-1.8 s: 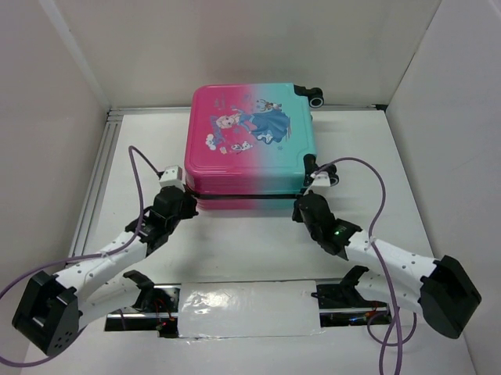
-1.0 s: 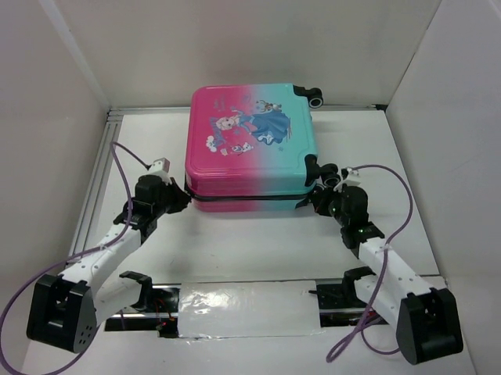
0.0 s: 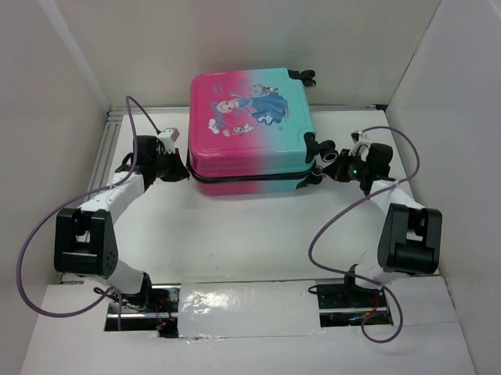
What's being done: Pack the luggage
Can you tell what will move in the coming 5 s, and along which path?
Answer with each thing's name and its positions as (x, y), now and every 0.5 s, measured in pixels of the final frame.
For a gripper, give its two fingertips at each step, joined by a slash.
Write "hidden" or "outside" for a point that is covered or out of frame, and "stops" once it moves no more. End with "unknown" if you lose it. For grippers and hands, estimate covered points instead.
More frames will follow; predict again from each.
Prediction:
pink and teal child's suitcase: (253, 132) (237, 131) (234, 130) (234, 130) (234, 130) (234, 125) (234, 120) stops
robot's left gripper: (186, 173)/(186, 173) (168, 160)/(168, 160) (169, 161)/(169, 161) (169, 161)/(169, 161) (170, 161)/(170, 161) (171, 160)/(171, 160) (173, 155)/(173, 155) (174, 140)/(174, 140) (175, 129)/(175, 129) (174, 132)/(174, 132) (172, 135)/(172, 135)
robot's right gripper: (326, 169)/(326, 169) (335, 156)/(335, 156) (297, 180)/(303, 176) (290, 180)/(297, 173) (286, 177)/(290, 169) (289, 169)/(289, 168) (294, 154)/(294, 154) (291, 151)/(291, 151) stops

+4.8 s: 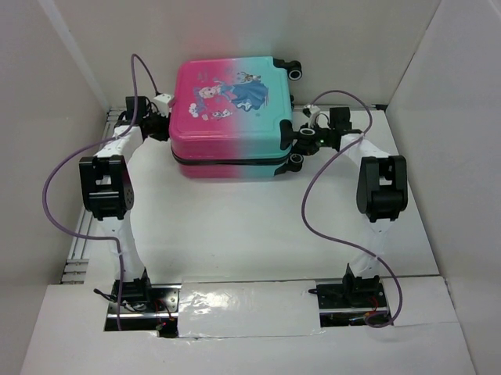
robot's right gripper: (291, 151)/(292, 150) (291, 133)/(292, 132) (302, 118)/(302, 118) (309, 123)/(319, 117) (304, 138)/(311, 131) (294, 142)/(299, 135) (287, 141)/(290, 135) (288, 134)/(288, 134) (298, 138)/(303, 133) (303, 147)/(305, 140) (293, 139)/(295, 132)

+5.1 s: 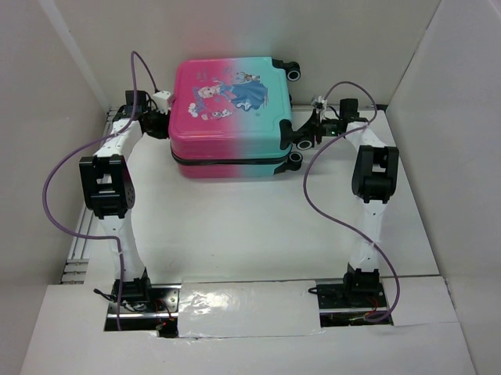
robot's left gripper: (171, 134)/(171, 134) (171, 134)/(171, 134) (171, 134)/(171, 134) (171, 135)/(171, 135) (171, 135)/(171, 135) (171, 135)/(171, 135) (171, 135)/(171, 135) (170, 134)/(170, 134) (172, 123)/(172, 123) (172, 114)/(172, 114) (174, 105)/(174, 105)
robot's right gripper: (292, 141)/(294, 134) (286, 141)/(287, 138) (287, 139)/(287, 138) (298, 145)/(299, 137) (292, 143)/(293, 132) (288, 139)/(289, 129) (285, 137)/(285, 135) (287, 129)/(287, 129) (288, 119)/(288, 119) (282, 114)/(282, 114) (284, 101)/(284, 101)

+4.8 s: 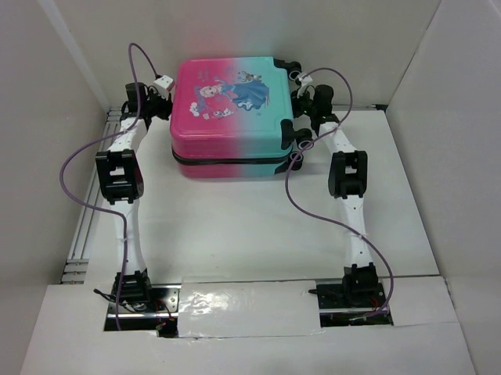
pink and teal child's suitcase: (234, 118) (234, 118) (246, 125) (259, 138) (273, 160) (274, 162) (274, 162) (276, 164) (279, 165) (280, 164) (275, 164)
robot's left gripper: (174, 107)/(174, 107) (175, 104)/(175, 104) (177, 114)/(177, 114) (214, 165)/(214, 165) (226, 203)/(226, 203) (227, 204)/(227, 204) (226, 204)/(226, 204) (210, 195)/(210, 195) (202, 182)/(202, 182) (197, 168)/(197, 168) (189, 137)/(189, 137)
robot's right gripper: (284, 104)/(284, 104) (282, 97)/(282, 97) (292, 110)/(311, 108) (308, 56)/(334, 51) (238, 104)/(255, 84) (195, 119)/(213, 101) (196, 120)/(218, 104) (194, 124)/(211, 103) (198, 121)/(217, 102) (197, 121)/(217, 105) (192, 125)/(213, 111)

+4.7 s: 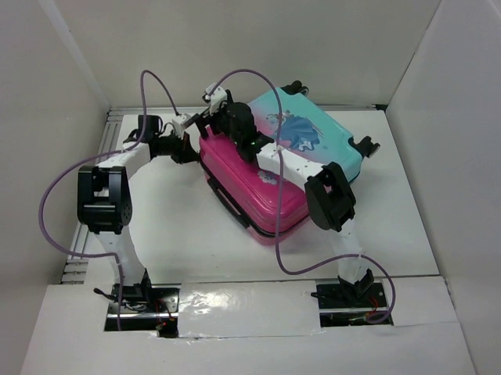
pink and teal child's suitcase: (279, 162) (272, 165) (267, 168) (296, 177) (308, 179) (308, 179) (308, 179) (308, 178) (307, 176) (304, 174) (302, 173)
robot's left gripper: (198, 157)/(198, 157) (189, 140)/(189, 140) (188, 161)/(188, 161) (226, 210)/(226, 210) (229, 205)/(229, 205) (229, 204)/(229, 204) (228, 204)/(228, 204) (228, 204)/(228, 204) (226, 199)/(226, 199) (220, 192)/(220, 192) (219, 174)/(219, 174)
robot's right gripper: (196, 122)/(215, 107) (192, 124)/(213, 110) (218, 138)/(237, 122) (222, 204)/(235, 180) (255, 251)/(268, 234) (256, 248)/(270, 235) (257, 242)/(270, 229) (258, 239)/(271, 226) (264, 231)/(264, 230) (258, 230)/(260, 228) (253, 228)/(255, 226)

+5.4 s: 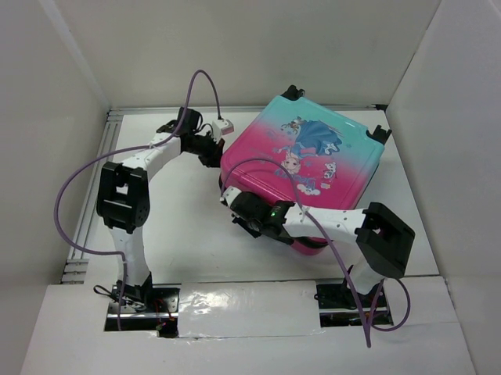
pink and teal child's suitcase: (301, 173) (301, 173) (301, 173) (301, 173) (301, 173) (297, 168) (295, 168) (293, 173) (290, 173) (287, 172) (285, 169)
robot's left gripper: (224, 165)/(224, 165) (217, 156)/(223, 163) (190, 127)/(206, 138) (188, 116)/(207, 122) (209, 128)/(228, 133) (218, 150)/(234, 161) (226, 173)/(241, 189) (262, 217)/(270, 239) (255, 197)/(266, 223) (173, 106)/(199, 107) (198, 150)/(219, 152)
robot's right gripper: (251, 227)/(253, 225) (245, 232)/(253, 222) (211, 211)/(230, 189) (352, 124)/(382, 137) (383, 167)/(404, 189) (376, 180)/(396, 197) (362, 141)/(382, 156) (310, 97)/(331, 105) (286, 82)/(310, 84) (375, 90)/(402, 105) (374, 160)/(395, 179)

